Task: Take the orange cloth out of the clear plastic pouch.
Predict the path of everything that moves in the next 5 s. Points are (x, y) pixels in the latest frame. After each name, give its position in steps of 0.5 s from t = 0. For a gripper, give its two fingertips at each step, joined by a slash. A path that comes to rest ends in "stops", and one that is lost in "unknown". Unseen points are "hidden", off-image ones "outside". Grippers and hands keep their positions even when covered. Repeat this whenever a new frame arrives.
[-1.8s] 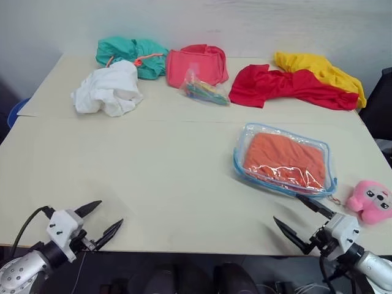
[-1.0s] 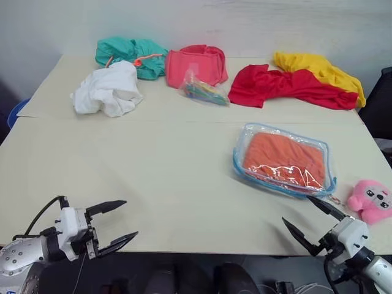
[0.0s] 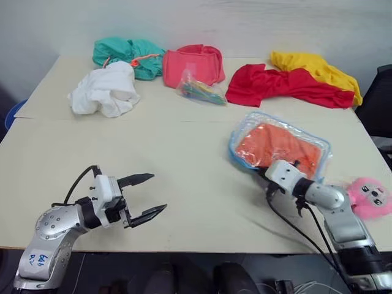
clear plastic pouch with blue trim: (279, 149) (254, 153) (228, 156) (213, 157) (213, 157) (213, 153) (211, 147) (210, 147) (211, 147) (215, 144) (221, 142)
orange cloth: (279, 150) (254, 153) (229, 156) (214, 157) (214, 157) (213, 153) (211, 148) (210, 148) (211, 147) (215, 146) (220, 144)
pink plush keychain: (369, 198) (347, 195) (324, 191) (311, 190) (289, 194) (246, 199) (240, 198) (244, 198) (240, 199) (221, 193) (189, 173)
left gripper: (154, 175)/(167, 205) (158, 176)/(170, 206) (161, 176)/(173, 207) (164, 176)/(175, 207) (169, 175)/(179, 207) (186, 176)/(194, 208) (219, 179)/(221, 211) (235, 187)/(236, 212) (229, 196)/(231, 205) (209, 191)/(209, 196) (180, 172)/(179, 176)
right gripper: (269, 160)/(255, 169) (279, 164)/(266, 179) (289, 167)/(278, 189) (302, 175)/(294, 197) (289, 189)/(286, 200) (247, 192)/(245, 209) (254, 194)/(254, 221) (274, 173)/(272, 200) (251, 154)/(253, 180) (244, 166)/(245, 173) (254, 171)/(254, 173)

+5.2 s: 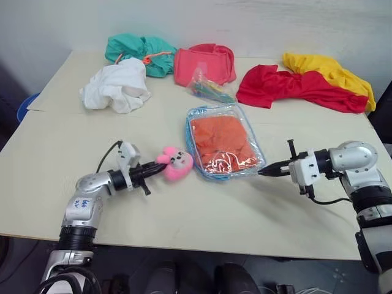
clear plastic pouch with blue trim: (224, 142) (217, 141) (227, 139) (225, 136) (226, 135) (234, 158) (230, 161) (226, 162) (229, 163) stops
orange cloth: (222, 143) (216, 142) (225, 141) (223, 139) (225, 139) (233, 159) (230, 161) stops
pink plush keychain: (176, 164) (168, 154) (195, 175) (197, 176) (198, 175) (178, 166) (157, 170) (153, 170) (157, 167) stops
left gripper: (167, 164)/(167, 167) (163, 156)/(162, 159) (191, 178)/(190, 181) (193, 178)/(191, 181) (194, 175)/(192, 178) (168, 164)/(168, 167) (145, 166)/(146, 171) (134, 160)/(140, 172) (150, 138)/(153, 170) (191, 155)/(183, 183) (203, 163)/(196, 183)
right gripper: (258, 171)/(258, 173) (252, 179)/(254, 186) (216, 154)/(214, 180) (224, 163)/(223, 174) (233, 170)/(233, 173) (259, 190)/(261, 194) (270, 184)/(273, 189) (269, 177)/(270, 195) (280, 176)/(277, 211) (277, 193)/(270, 228) (276, 192)/(266, 226)

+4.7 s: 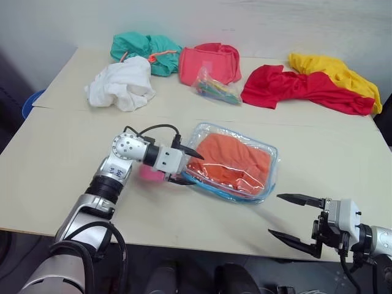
left gripper: (205, 159)/(197, 183) (202, 165)/(196, 184) (200, 171)/(195, 184) (199, 176)/(194, 186) (197, 180)/(193, 188) (194, 180)/(190, 186) (194, 174)/(187, 189) (199, 166)/(192, 183) (203, 169)/(199, 180) (207, 171)/(205, 176) (209, 172)/(208, 176)
right gripper: (276, 195)/(268, 230) (275, 190)/(264, 223) (274, 185)/(261, 216) (273, 183)/(258, 213) (272, 185)/(258, 214) (271, 187)/(257, 217) (269, 189)/(256, 221) (264, 186)/(251, 216) (252, 180)/(237, 205) (241, 174)/(224, 193) (228, 173)/(213, 191)

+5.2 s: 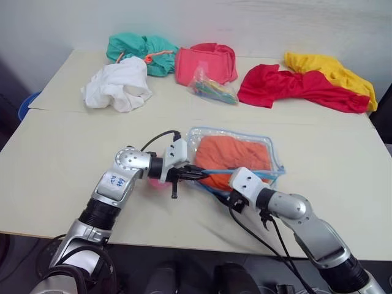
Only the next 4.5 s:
clear plastic pouch with blue trim: (233, 164) (233, 159) (232, 163) (232, 165) (232, 164) (233, 163) (235, 159) (221, 155) (214, 156) (211, 157)
orange cloth: (233, 163) (232, 158) (233, 161) (231, 162) (230, 161) (231, 162) (231, 186) (298, 150) (322, 160) (314, 181)
pink plush keychain: (161, 172) (161, 172) (161, 172) (161, 172) (161, 172) (162, 172) (162, 172) (153, 175) (148, 176) (145, 176)
left gripper: (209, 173)/(208, 176) (210, 173)/(209, 176) (209, 173)/(208, 177) (209, 174)/(209, 178) (210, 175)/(210, 178) (210, 171)/(210, 174) (208, 164)/(208, 167) (196, 163)/(196, 166) (190, 166)/(190, 170) (186, 165)/(187, 173)
right gripper: (224, 173)/(212, 192) (223, 172)/(216, 182) (230, 172)/(223, 179) (223, 175)/(217, 182) (218, 176)/(215, 182) (223, 172)/(222, 178) (245, 188)/(242, 201) (316, 142)/(316, 149) (331, 165)/(331, 174) (315, 196)/(311, 214)

